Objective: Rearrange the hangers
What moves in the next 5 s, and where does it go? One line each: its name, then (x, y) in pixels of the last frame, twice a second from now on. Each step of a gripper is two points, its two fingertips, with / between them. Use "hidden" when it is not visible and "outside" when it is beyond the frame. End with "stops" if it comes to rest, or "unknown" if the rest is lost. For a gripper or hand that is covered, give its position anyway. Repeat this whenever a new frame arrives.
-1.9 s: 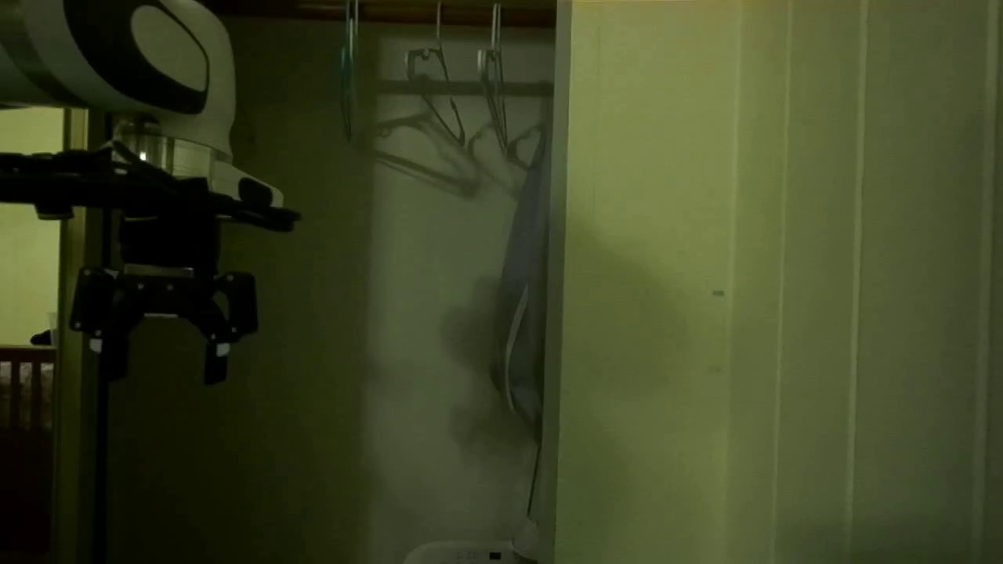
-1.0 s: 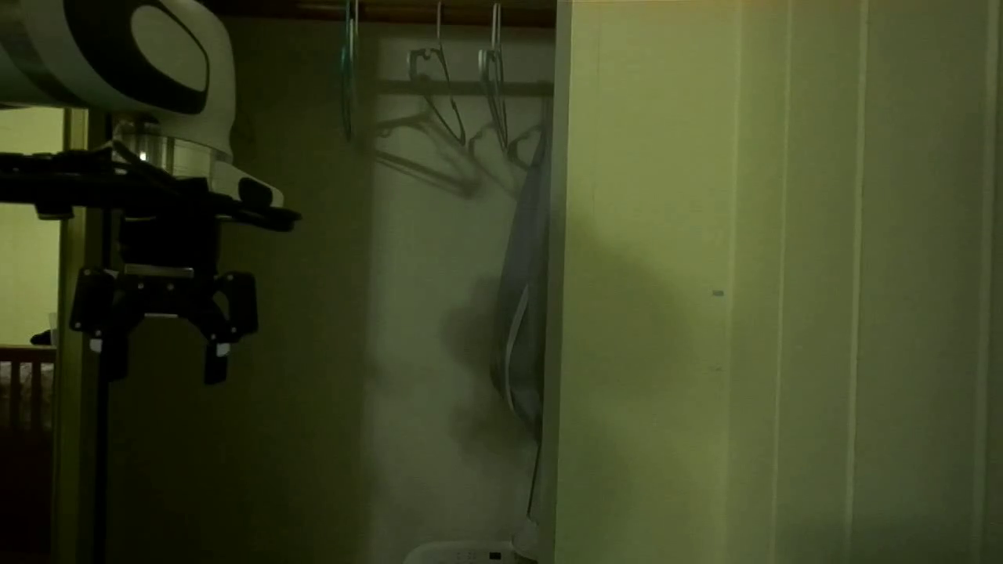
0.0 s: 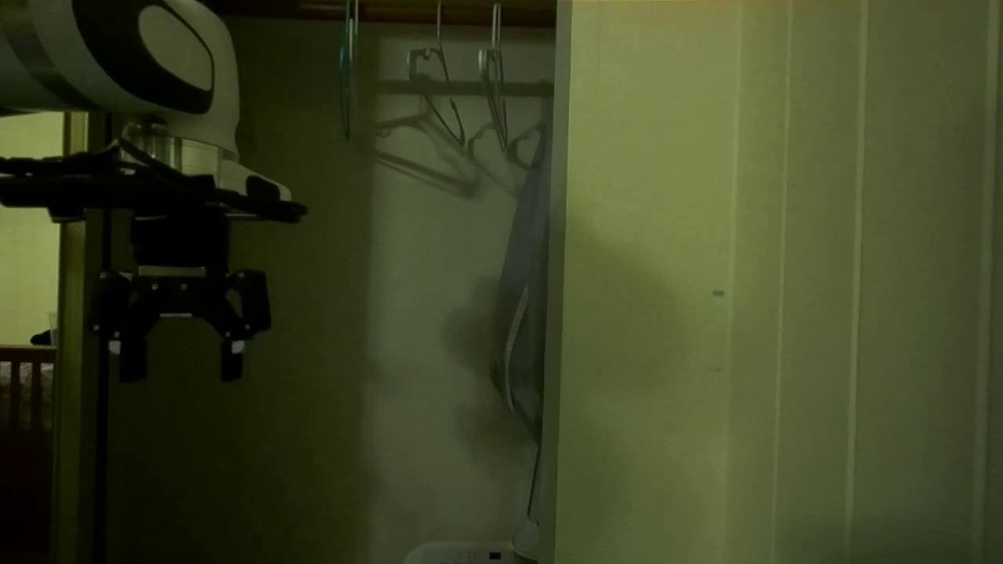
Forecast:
white plastic hanger: (437, 75) (437, 75) (437, 75) (437, 75) (437, 75) (437, 75) (437, 75) (437, 75) (437, 75) (436, 70) (426, 48)
gripper: (231, 377)/(141, 379) (319, 275)/(245, 285) (373, 117)/(304, 136) (380, 96)/(312, 117) (403, 75)/(339, 94) (428, 34)/(366, 47) (415, 26)/(356, 35) (425, 42)/(374, 52) (417, 64)/(393, 68) (415, 76)/(410, 77) (410, 24)/(406, 25)

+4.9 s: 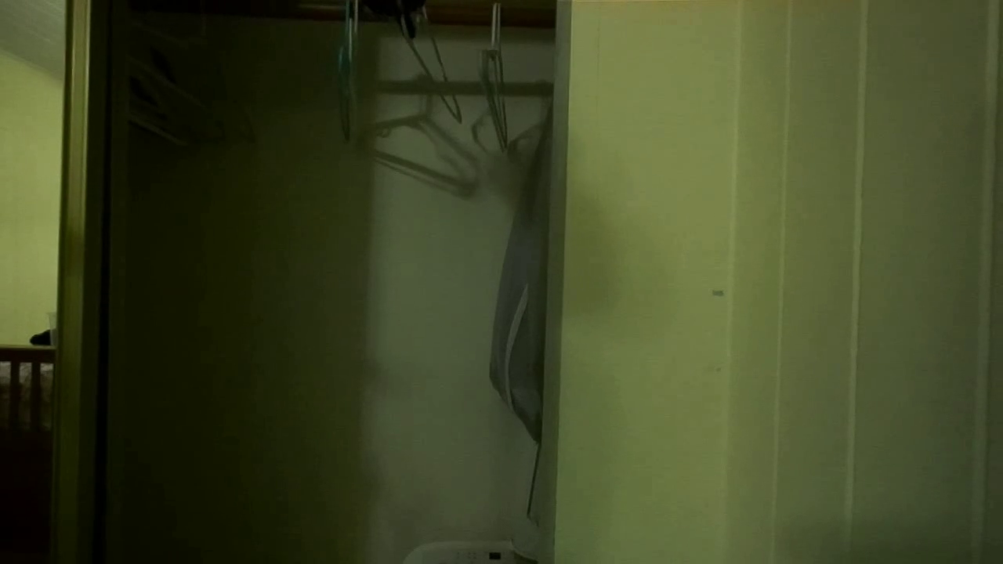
white plastic hanger: (429, 49) (408, 49) (386, 141) (318, 154) (288, 143) (318, 88) (321, 53) (314, 26) (318, 25) (336, 63) (341, 66)
gripper: (412, 36)/(408, 36) (381, 27)/(377, 27) (343, 96)/(338, 96) (274, 106)/(268, 105) (253, 102)/(247, 102) (304, 62)/(299, 61) (295, 29)/(290, 29) (299, 15)/(294, 14) (304, 27)/(300, 26) (327, 60)/(323, 59) (330, 68)/(326, 67)

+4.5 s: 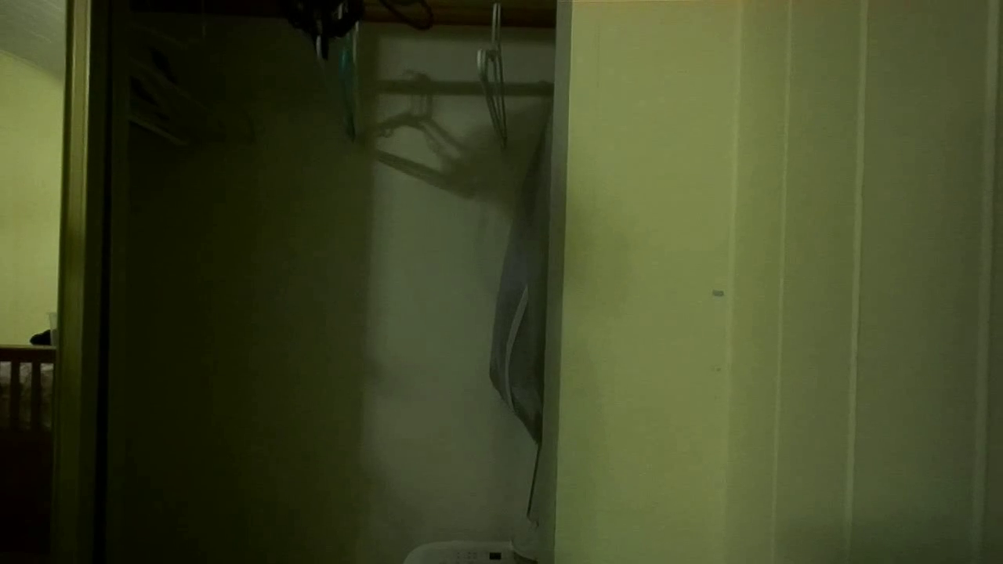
white plastic hanger: (335, 63) (340, 66) (345, 69) (345, 70) (346, 66) (340, 68) (332, 70) (332, 70) (335, 70) (340, 69) (376, 68)
teal plastic hanger: (348, 72) (350, 73) (352, 73) (349, 74) (338, 74) (331, 74) (327, 75) (324, 75) (329, 75) (337, 75) (374, 74)
pale grey plastic hanger: (353, 72) (356, 73) (359, 73) (358, 74) (338, 74) (333, 74) (332, 75) (328, 75) (333, 75) (343, 75) (380, 74)
gripper: (325, 58)/(321, 57) (330, 68)/(327, 67) (343, 64)/(332, 63) (377, 2)/(338, 3) outside outside (297, 4)/(269, 4) (308, 27)/(307, 27) (308, 37)/(307, 37) (343, 53)/(342, 54) (380, 48)/(379, 49)

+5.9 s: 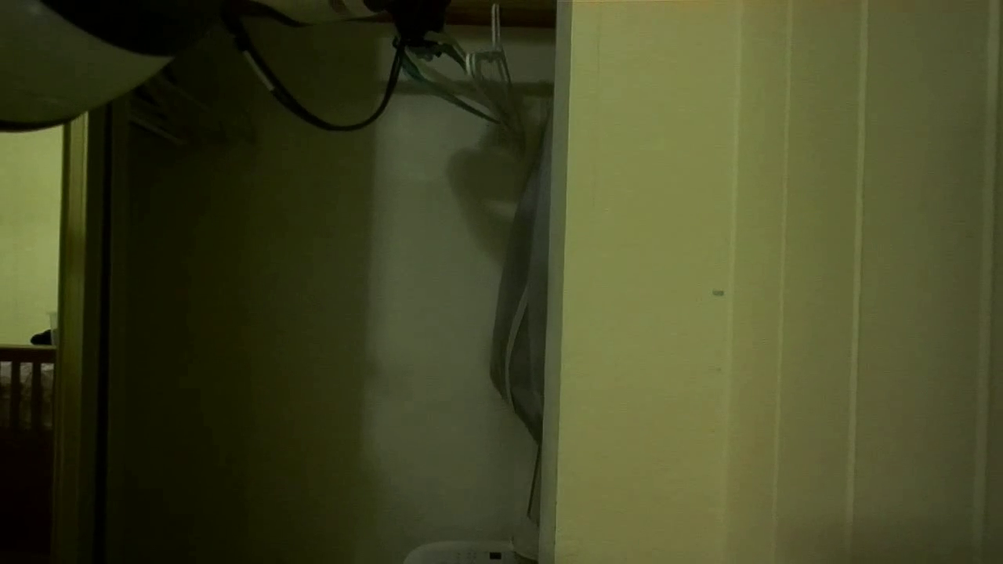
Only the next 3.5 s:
white plastic hanger: (451, 66) (481, 63) (479, 64) (462, 72) (468, 72) (483, 72) (475, 75) (484, 80)
teal plastic hanger: (450, 72) (482, 69) (480, 70) (461, 78) (465, 78) (483, 77) (480, 81) (491, 83)
pale grey plastic hanger: (458, 72) (490, 69) (488, 70) (470, 76) (471, 78) (489, 77) (487, 81) (499, 83)
gripper: (437, 53)/(436, 54) (469, 47)/(468, 48) (468, 48)/(467, 49) (427, 24)/(426, 25) (372, 9)/(370, 10) (316, 6)/(313, 7) (295, 26)/(264, 24) (239, 51)/(158, 32)

